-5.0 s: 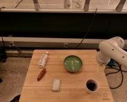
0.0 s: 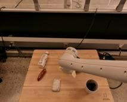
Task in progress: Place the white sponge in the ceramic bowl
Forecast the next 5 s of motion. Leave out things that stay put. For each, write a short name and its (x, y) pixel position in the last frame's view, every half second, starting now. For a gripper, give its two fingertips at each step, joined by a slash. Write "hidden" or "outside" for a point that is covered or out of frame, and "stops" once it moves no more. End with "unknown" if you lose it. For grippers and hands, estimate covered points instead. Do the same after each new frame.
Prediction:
white sponge: (56, 85) (56, 85) (56, 85) (56, 85) (56, 85) (56, 85) (56, 85) (56, 85) (56, 85) (55, 86) (57, 83)
robot's right gripper: (73, 77)/(59, 70) (70, 78)/(56, 73) (68, 78)/(53, 75) (65, 79)/(51, 76) (64, 79)/(50, 78) (62, 80)/(48, 80) (61, 80)/(47, 82) (61, 82)/(47, 83) (61, 83)/(49, 84) (58, 84)/(53, 85) (57, 81)/(56, 81)

